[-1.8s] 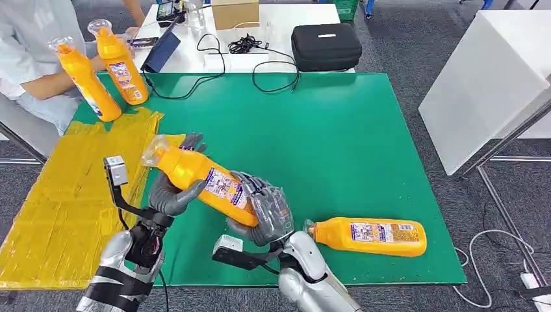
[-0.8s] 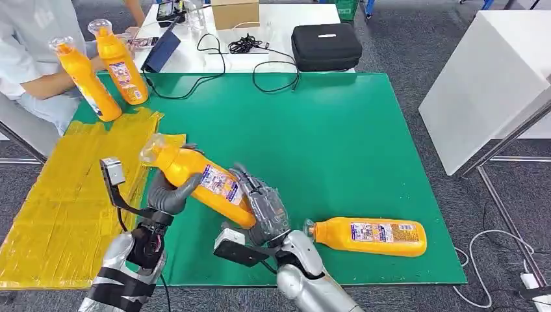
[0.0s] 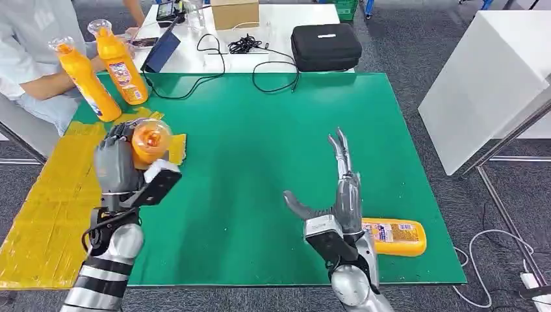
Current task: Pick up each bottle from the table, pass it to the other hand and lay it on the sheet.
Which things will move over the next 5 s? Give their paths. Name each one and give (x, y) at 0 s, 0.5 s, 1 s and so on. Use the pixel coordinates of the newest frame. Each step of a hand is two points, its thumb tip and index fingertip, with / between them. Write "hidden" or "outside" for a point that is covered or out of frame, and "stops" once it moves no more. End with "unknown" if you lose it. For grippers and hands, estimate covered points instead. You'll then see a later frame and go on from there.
orange bottle with clear cap: (146, 147) (133, 160) (143, 177) (150, 169) (154, 166) (154, 167) (148, 170) (35, 103) (96, 56) (121, 48) (123, 48)
orange bottle with clear cap: (368, 236) (368, 236) (368, 236) (368, 236) (368, 236) (368, 236) (368, 236) (368, 236) (368, 236) (367, 235) (363, 226)
left robot hand: (160, 160)/(140, 122) (164, 169)/(157, 138) (169, 184)/(170, 158) (169, 187)/(164, 157) (164, 178)/(138, 141) (157, 167)/(106, 123) (155, 171)/(102, 126) (160, 171)/(109, 127) (166, 169)/(116, 126) (170, 168)/(122, 125) (174, 167)/(126, 123)
right robot hand: (285, 192)/(330, 135) (285, 190)/(328, 132) (282, 190)/(322, 131) (280, 190)/(318, 131) (294, 206)/(316, 149) (329, 229)/(327, 174) (394, 233)/(381, 178) (406, 242)/(389, 187) (397, 247)/(381, 198) (387, 248)/(374, 204) (374, 242)/(367, 202)
human hand on the left: (116, 49)/(131, 42) (116, 49)/(131, 42) (116, 49)/(131, 42) (116, 49)/(131, 42) (104, 38)/(115, 36) (95, 44)/(97, 52) (122, 139)/(106, 155) (45, 91)/(51, 114) (93, 68)/(104, 82) (111, 52)/(126, 61) (113, 49)/(129, 53)

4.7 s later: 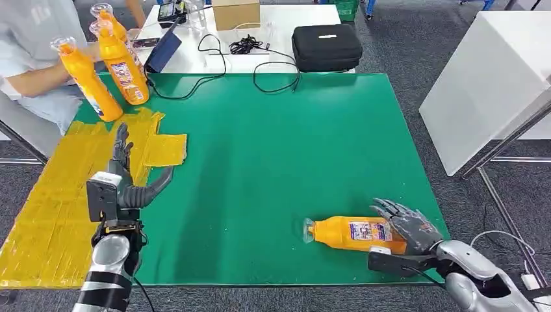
orange bottle with clear cap: (367, 234) (360, 220) (347, 204) (331, 174) (325, 145) (322, 141) (292, 147) (230, 167) (210, 173) (209, 175) (191, 172)
left robot hand: (171, 168)/(124, 124) (175, 166)/(128, 123) (178, 166)/(132, 124) (191, 174)/(151, 129) (210, 183)/(179, 132) (219, 187)/(195, 133) (224, 190)/(211, 134) (226, 187)/(220, 131) (222, 185)/(223, 134) (222, 184)/(219, 146) (207, 182)/(201, 147)
right robot hand: (383, 249)/(371, 206) (369, 237)/(365, 200) (352, 223)/(355, 190) (334, 200)/(345, 164) (324, 178)/(343, 138) (318, 174)/(341, 135) (292, 180)/(312, 140) (240, 200)/(248, 156) (224, 207)/(225, 161) (220, 213)/(222, 159) (235, 208)/(248, 149)

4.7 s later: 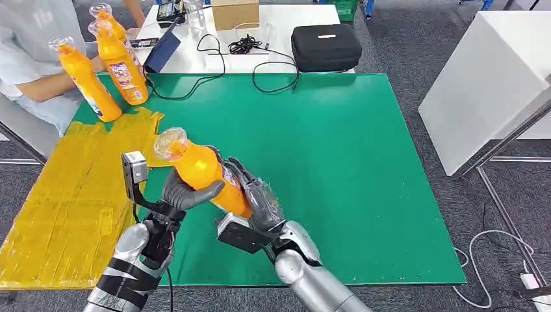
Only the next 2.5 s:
orange bottle with clear cap: (209, 176) (179, 170) (149, 164) (119, 163) (120, 174) (139, 168)
left robot hand: (222, 184)/(216, 151) (196, 180)/(191, 145) (170, 177)/(167, 139) (149, 172)/(150, 142) (146, 182)/(147, 157) (153, 181)/(153, 155)
right robot hand: (219, 216)/(221, 159) (246, 202)/(265, 143) (273, 187)/(310, 128) (300, 184)/(345, 124) (308, 184)/(354, 126) (306, 185)/(350, 128)

